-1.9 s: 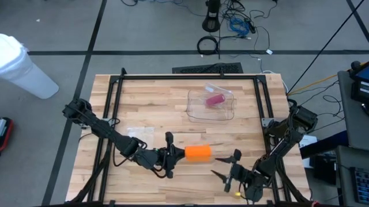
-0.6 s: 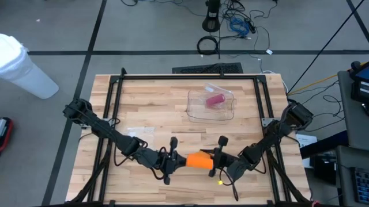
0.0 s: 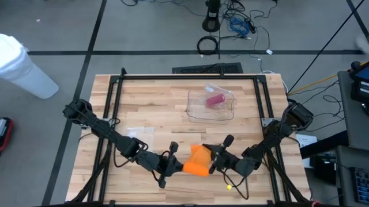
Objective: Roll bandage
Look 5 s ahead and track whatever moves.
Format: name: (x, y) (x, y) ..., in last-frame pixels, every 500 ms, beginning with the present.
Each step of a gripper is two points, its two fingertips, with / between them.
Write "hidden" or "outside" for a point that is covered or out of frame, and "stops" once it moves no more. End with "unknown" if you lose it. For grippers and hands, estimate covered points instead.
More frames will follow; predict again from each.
orange bandage roll: (197, 162) (197, 163) (197, 162) (198, 161) (199, 159) (199, 157) (199, 156) (199, 150) (198, 145) (195, 142) (193, 150)
robot's left gripper: (188, 169)/(187, 169) (188, 169)/(187, 170) (189, 164)/(189, 164) (190, 161)/(190, 161) (191, 154)/(191, 154) (191, 154)/(191, 155) (191, 154)/(191, 154) (192, 146)/(192, 147) (192, 145)/(192, 146) (188, 141)/(188, 142) (186, 152)/(186, 153)
robot's right gripper: (203, 144)/(203, 144) (202, 147)/(202, 147) (200, 159)/(200, 159) (199, 161)/(200, 160) (198, 164)/(198, 163) (197, 165)/(197, 164) (200, 168)/(199, 166) (204, 170)/(203, 167) (205, 159)/(205, 158) (206, 160)/(208, 155) (208, 160)/(209, 153)

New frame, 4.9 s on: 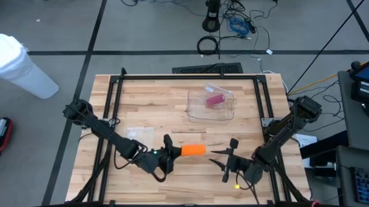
orange bandage roll: (193, 150) (194, 150) (195, 150) (195, 150) (196, 152) (197, 152) (196, 153) (197, 155) (199, 159) (200, 162) (200, 152)
robot's left gripper: (186, 149)/(186, 150) (184, 150)/(184, 150) (187, 150)/(187, 150) (188, 150)/(188, 150) (188, 152)/(188, 153) (188, 148)/(188, 148) (188, 152)/(188, 153) (189, 156)/(189, 157) (190, 155)/(190, 156) (193, 163)/(193, 163) (194, 153)/(194, 154)
robot's right gripper: (209, 158)/(211, 151) (205, 162)/(205, 155) (204, 158)/(205, 152) (201, 158)/(202, 152) (198, 157)/(198, 157) (200, 167)/(200, 167) (200, 156)/(200, 156) (201, 156)/(201, 153) (210, 160)/(211, 154) (213, 163)/(215, 156) (219, 154)/(222, 148)

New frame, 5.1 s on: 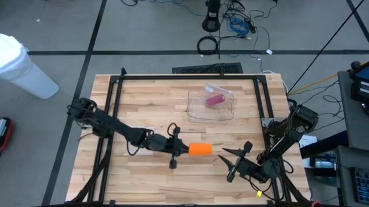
orange bandage roll: (200, 149) (195, 148) (190, 148) (191, 148) (191, 145) (191, 142) (191, 142) (191, 142) (190, 144) (187, 147) (187, 149)
robot's left gripper: (193, 150)/(193, 150) (188, 149)/(188, 150) (182, 149)/(182, 150) (186, 149)/(186, 149) (186, 144)/(186, 144) (184, 140)/(185, 144) (184, 140)/(185, 146) (185, 140)/(185, 146) (185, 142)/(184, 147) (181, 144)/(180, 150) (182, 146)/(180, 152)
robot's right gripper: (219, 154)/(222, 149) (219, 155)/(222, 149) (213, 166)/(214, 159) (210, 163)/(212, 156) (210, 164)/(212, 157) (208, 160)/(210, 154) (208, 160)/(210, 154) (205, 165)/(206, 158) (204, 162)/(205, 156) (201, 163)/(202, 152) (197, 160)/(199, 150)

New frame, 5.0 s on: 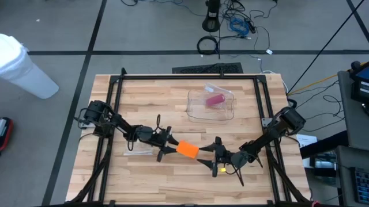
robot's left gripper: (182, 146)/(180, 152) (182, 142)/(181, 148) (182, 143)/(182, 149) (178, 142)/(178, 148) (178, 143)/(179, 148) (175, 148)/(175, 154) (168, 141)/(170, 146) (153, 134)/(155, 140) (140, 129)/(142, 135) (140, 125)/(142, 131) (144, 130)/(145, 133)
robot's right gripper: (197, 160)/(199, 150) (198, 157)/(201, 149) (194, 151)/(196, 147) (195, 154)/(197, 150) (186, 150)/(187, 146) (186, 150)/(187, 146) (185, 154)/(186, 149) (186, 155)/(187, 149) (187, 156)/(187, 150) (187, 155)/(187, 149) (186, 152)/(187, 146)

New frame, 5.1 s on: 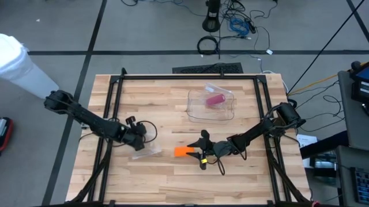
clear zip bag: (144, 144) (156, 144) (159, 143) (162, 142) (164, 141) (169, 140) (175, 136) (181, 132) stops
robot's left gripper: (144, 132)/(144, 132) (159, 134)/(159, 134) (169, 136)/(169, 136) (172, 139)/(172, 139) (173, 139)/(173, 139) (175, 141)/(174, 141) (175, 143)/(175, 143) (178, 135)/(178, 138) (177, 129)/(177, 133) (180, 128)/(180, 132) (184, 133)/(184, 137)
robot's right gripper: (186, 152)/(187, 146) (182, 146)/(183, 140) (173, 138)/(175, 131) (175, 137)/(177, 131) (174, 137)/(176, 133) (179, 131)/(179, 131) (182, 128)/(182, 128) (187, 125)/(187, 125) (192, 123)/(192, 123) (189, 128)/(189, 128) (184, 133)/(184, 133)

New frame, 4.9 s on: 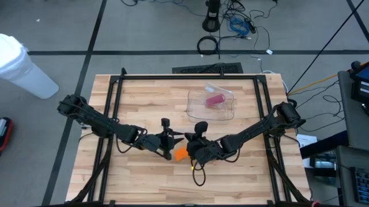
clear zip bag: (182, 131) (182, 128) (182, 128) (182, 132) (183, 132) (184, 133) (186, 138) (185, 143) (184, 143) (186, 137) (186, 137)
robot's left gripper: (184, 134)/(184, 138) (181, 132)/(181, 137) (179, 133)/(179, 136) (179, 136)/(179, 136) (178, 130)/(178, 130) (180, 132)/(180, 132) (183, 139)/(183, 139) (183, 142)/(183, 142) (183, 137)/(183, 137) (182, 140)/(182, 140) (182, 131)/(183, 135)
robot's right gripper: (185, 133)/(185, 133) (183, 134)/(183, 134) (182, 138)/(182, 138) (183, 135)/(183, 135) (189, 140)/(189, 137) (184, 146)/(184, 141) (190, 142)/(189, 138) stops

